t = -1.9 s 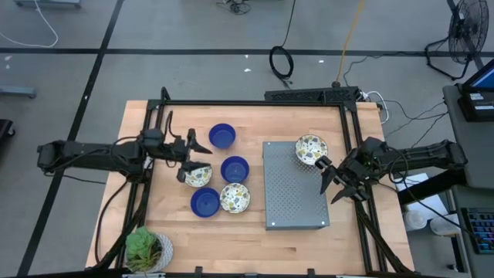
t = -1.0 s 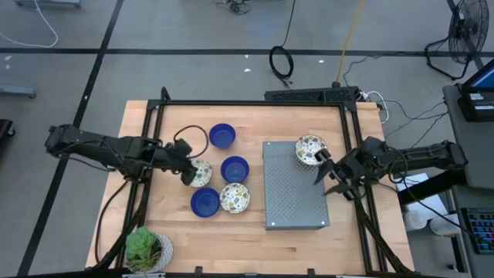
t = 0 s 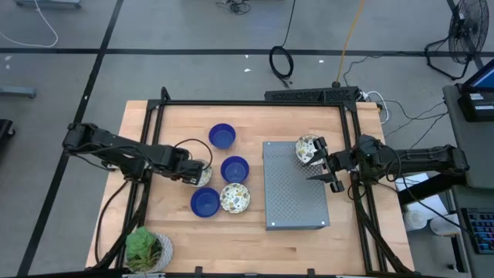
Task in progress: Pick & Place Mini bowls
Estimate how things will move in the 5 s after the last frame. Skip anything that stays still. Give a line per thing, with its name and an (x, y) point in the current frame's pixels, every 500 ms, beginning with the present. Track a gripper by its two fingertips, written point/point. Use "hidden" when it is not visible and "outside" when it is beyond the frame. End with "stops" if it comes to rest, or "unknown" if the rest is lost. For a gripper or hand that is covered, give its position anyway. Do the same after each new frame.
robot's left gripper: (175, 175)/(185, 178) (184, 166)/(193, 169) (187, 165)/(196, 168) (186, 166)/(195, 169) (184, 168)/(193, 171) stops

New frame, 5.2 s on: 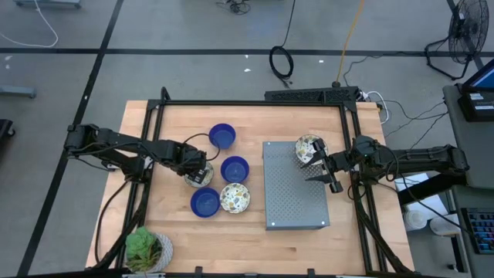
yellow bowl with patterned interior: (198, 175) (198, 175) (198, 175) (198, 175) (198, 175) (198, 175) (198, 175) (198, 175) (202, 164) (212, 151) (232, 129)
robot's left gripper: (186, 170)/(194, 175) (185, 170)/(194, 173) (185, 169)/(194, 171) (185, 168)/(193, 172) (185, 169)/(193, 172) (183, 166)/(192, 170) (184, 167)/(192, 172) (188, 168)/(191, 170) (192, 164)/(192, 164) (199, 138)/(199, 139) (226, 111)/(226, 111)
robot's right gripper: (306, 178)/(302, 168) (306, 178)/(302, 168) (306, 179)/(302, 168) (306, 179)/(302, 168) (306, 179)/(302, 168) (306, 179)/(302, 168) (306, 179)/(302, 168) (306, 179)/(302, 168) (306, 179)/(302, 168) (306, 178)/(302, 168) (291, 165)/(288, 154)

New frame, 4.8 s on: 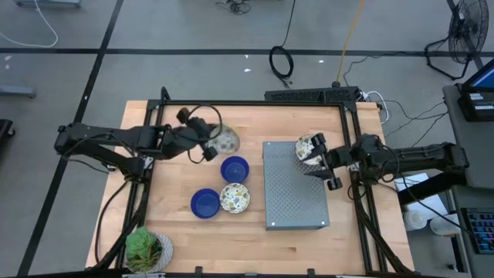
yellow bowl with patterned interior: (224, 139) (244, 114) (248, 115) (252, 116) (254, 113) (254, 120) (272, 117) (289, 113) (302, 124) (305, 132) (307, 136)
robot's left gripper: (217, 122)/(217, 123) (234, 104)/(234, 104) (237, 105)/(237, 105) (242, 108)/(242, 108) (244, 116)/(247, 119) (242, 128)/(248, 136) (232, 130)/(238, 138) (237, 133)/(242, 141) stops
robot's right gripper: (306, 172)/(302, 161) (266, 138)/(269, 128) (259, 123)/(265, 114) (260, 121)/(265, 113) (265, 111)/(265, 110) (266, 110)/(266, 110) (274, 102)/(274, 102) (299, 98)/(299, 98) (308, 112)/(308, 112) (313, 122)/(313, 122) (312, 129)/(312, 129)

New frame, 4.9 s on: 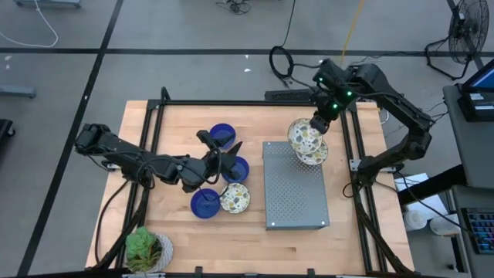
yellow bowl with patterned interior: (305, 136) (317, 135) (320, 139) (316, 145) (314, 149) stops
robot's right gripper: (312, 126)/(312, 126) (322, 126)/(322, 126) (330, 137)/(330, 137) (322, 139)/(322, 139) (319, 138)/(319, 138) (320, 137)/(320, 137) (319, 138)/(320, 137) (319, 138)/(321, 136) (319, 133)/(321, 131) (318, 118)/(320, 114) (320, 138)/(320, 133)

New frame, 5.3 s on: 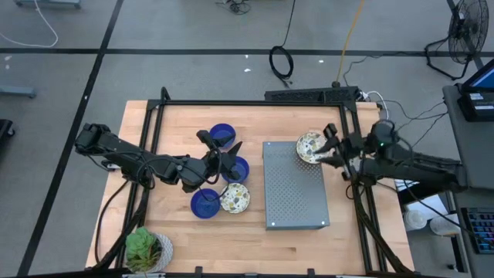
robot's left gripper: (237, 133)/(242, 141) (246, 143)/(251, 152) (231, 175)/(235, 182) (222, 186)/(227, 191) (222, 188)/(227, 192) (225, 192)/(229, 196) (229, 187)/(232, 193) (225, 185)/(229, 191) (224, 189)/(228, 195) (224, 189)/(228, 194) (226, 194)/(226, 194)
robot's right gripper: (318, 158)/(315, 153) (316, 171)/(313, 165) (314, 169)/(312, 163) (312, 164)/(310, 159) stops

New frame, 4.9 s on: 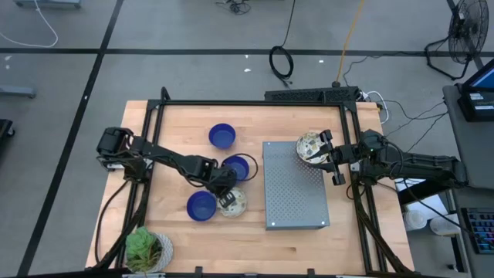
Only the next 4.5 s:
yellow bowl with patterned interior: (232, 202) (235, 205) (240, 151) (234, 121) (240, 119) (245, 121) (247, 121) (249, 126) (259, 120) (281, 108)
robot's left gripper: (226, 193)/(226, 193) (234, 192)/(234, 192) (244, 140)/(244, 140) (223, 107)/(223, 108) (235, 107)/(235, 108) (239, 109)/(239, 110) (245, 115)/(245, 116) (258, 132)/(259, 137) (240, 138)/(242, 142) (238, 147)/(239, 151)
robot's right gripper: (310, 164)/(308, 159) (310, 164)/(308, 159) (307, 158)/(307, 152) (297, 141)/(298, 136) (264, 131)/(268, 117) (251, 133)/(257, 117) (256, 118)/(258, 113) (256, 114)/(256, 114) (262, 100)/(262, 100) (287, 83)/(287, 83)

